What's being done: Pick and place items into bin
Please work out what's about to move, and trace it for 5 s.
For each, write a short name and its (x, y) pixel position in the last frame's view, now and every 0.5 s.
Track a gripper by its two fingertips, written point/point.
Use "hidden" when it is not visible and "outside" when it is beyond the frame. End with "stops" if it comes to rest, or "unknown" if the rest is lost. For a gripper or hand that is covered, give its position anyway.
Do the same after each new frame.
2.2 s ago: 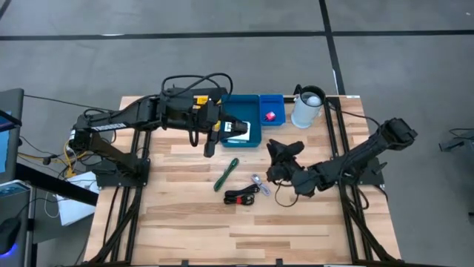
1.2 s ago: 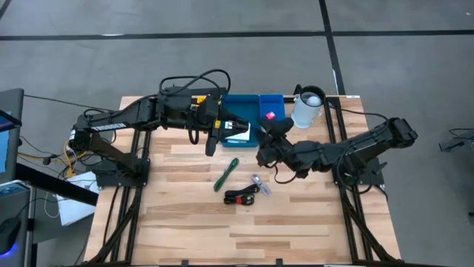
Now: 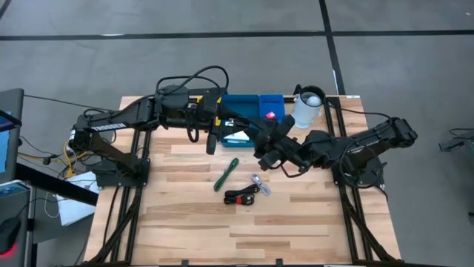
black plug adapter: (247, 125) (247, 125) (247, 125) (247, 125) (245, 124) (243, 124) (241, 119) (252, 85) (265, 71) hidden hidden
robot's left gripper: (244, 118)/(244, 127) (244, 119)/(244, 128) (244, 119)/(244, 128) (244, 119)/(244, 128) (243, 124)/(243, 133) (242, 120)/(242, 132) (237, 116)/(237, 133) (227, 117)/(227, 133) stops
robot's right gripper: (242, 126)/(248, 118) (241, 126)/(246, 117) (241, 125)/(244, 120) (241, 125)/(244, 120) (241, 125)/(244, 120) (242, 124)/(245, 118) (243, 119)/(246, 114) (254, 84)/(257, 79) (268, 71)/(272, 65) (272, 90)/(275, 83) (272, 105)/(273, 99)

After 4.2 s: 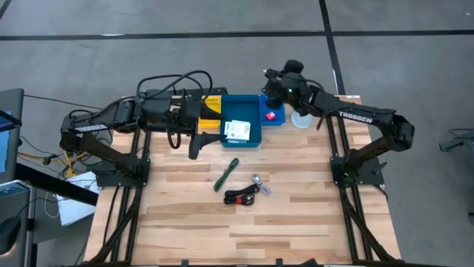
black plug adapter: (268, 73) hidden hidden hidden hidden hidden (270, 108) stops
robot's left gripper: (227, 118)/(227, 135) (226, 120)/(226, 136) (225, 121)/(226, 137) (225, 122)/(225, 137) (222, 125)/(223, 140) (209, 107)/(214, 121) (198, 124)/(202, 136) (192, 132)/(194, 143) stops
robot's right gripper: (271, 78)/(274, 72) (273, 97)/(276, 91) (272, 108)/(273, 102) (273, 109)/(274, 101) (273, 106)/(274, 98) (273, 102)/(274, 95) (266, 134)/(268, 127) (265, 165)/(267, 158) (265, 185)/(268, 178) (264, 193)/(268, 184) (265, 191)/(268, 185)

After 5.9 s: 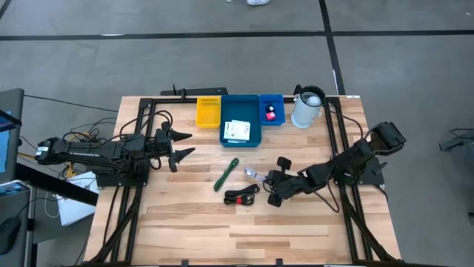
lavender coiled cable: (256, 175) (248, 168) (244, 167) (243, 168) (243, 169) (243, 169) (243, 169) (244, 168) (244, 165) (244, 159) (242, 145)
robot's left gripper: (193, 136)/(195, 148) (193, 136)/(195, 147) (206, 156)/(203, 168) (218, 154)/(217, 165) (232, 161)/(228, 172) (240, 162)/(237, 174) (239, 167)/(238, 170) (239, 165)/(238, 169) (239, 166)/(239, 168) (239, 159)/(239, 162) (238, 144)/(238, 147)
robot's right gripper: (263, 180)/(263, 179) (257, 169)/(257, 168) (253, 171)/(253, 170) (252, 172)/(252, 171) (252, 172)/(252, 171) (252, 173)/(252, 172) (252, 173)/(252, 172) (252, 175)/(252, 170) (253, 179)/(253, 174) (259, 168)/(260, 164) (266, 160)/(268, 156)

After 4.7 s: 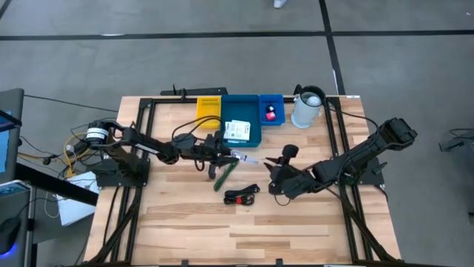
lavender coiled cable: (244, 157) (227, 131) (202, 111) (200, 113) (204, 116) (208, 119) stops
robot's left gripper: (239, 155)/(239, 158) (232, 134)/(233, 136) (197, 108)/(199, 110) (202, 110)/(205, 113) (203, 110)/(206, 113) (202, 109)/(207, 114) (201, 109)/(208, 114) (206, 117)/(212, 123) (212, 125)/(217, 131) stops
robot's right gripper: (264, 163)/(265, 159) (267, 160)/(268, 156) (266, 160)/(268, 157) (266, 161)/(268, 157) (266, 161)/(268, 157) (266, 161)/(268, 157) (266, 161)/(268, 157) (260, 188)/(260, 184) (262, 182)/(262, 177) (261, 185)/(261, 180) (258, 186)/(258, 176)

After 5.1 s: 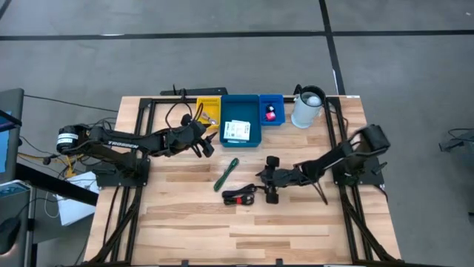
black coiled cable: (239, 191) (234, 193) (233, 193) (231, 194) (230, 195) (230, 195) (231, 195) (232, 195) (233, 194) (234, 184) (234, 177)
robot's left gripper: (212, 126)/(217, 132) (212, 126)/(217, 132) (212, 126)/(217, 132) (212, 126)/(217, 133) (212, 126)/(217, 133) (212, 126)/(217, 133) (212, 126)/(217, 133) (212, 127)/(217, 134) (212, 127)/(217, 134) (213, 128)/(217, 135) (224, 150)/(224, 159)
robot's right gripper: (255, 186)/(256, 176) (251, 188)/(251, 178) (250, 191)/(249, 181) (247, 195)/(246, 185) (246, 198)/(245, 188) (245, 199)/(243, 189) (243, 199)/(241, 190) (244, 198)/(242, 193) (244, 197)/(243, 194) (247, 186)/(246, 182) (249, 179)/(248, 175)

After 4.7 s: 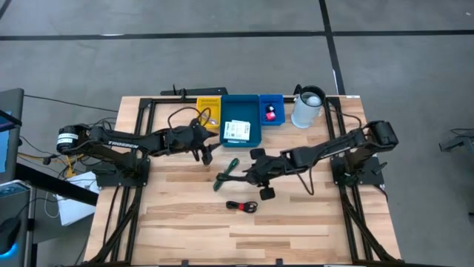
black coiled cable: (235, 178) (234, 177) (232, 174) (231, 169) (231, 167) (231, 168) (230, 163) (228, 151) (216, 130) (203, 116) (204, 114)
robot's left gripper: (219, 135)/(222, 143) (225, 153)/(223, 162) (225, 164)/(222, 173) (227, 165)/(224, 174) (226, 166)/(225, 171) (226, 167)/(225, 168) (226, 167)/(225, 168) (224, 153)/(224, 154) (213, 132)/(213, 133) (202, 118)/(203, 119) (203, 116)/(204, 117)
robot's right gripper: (247, 181)/(246, 177) (248, 179)/(247, 175) (246, 175)/(244, 171) (244, 170)/(243, 165) (244, 170)/(243, 166) (244, 170)/(243, 166) (241, 172)/(240, 161) stops

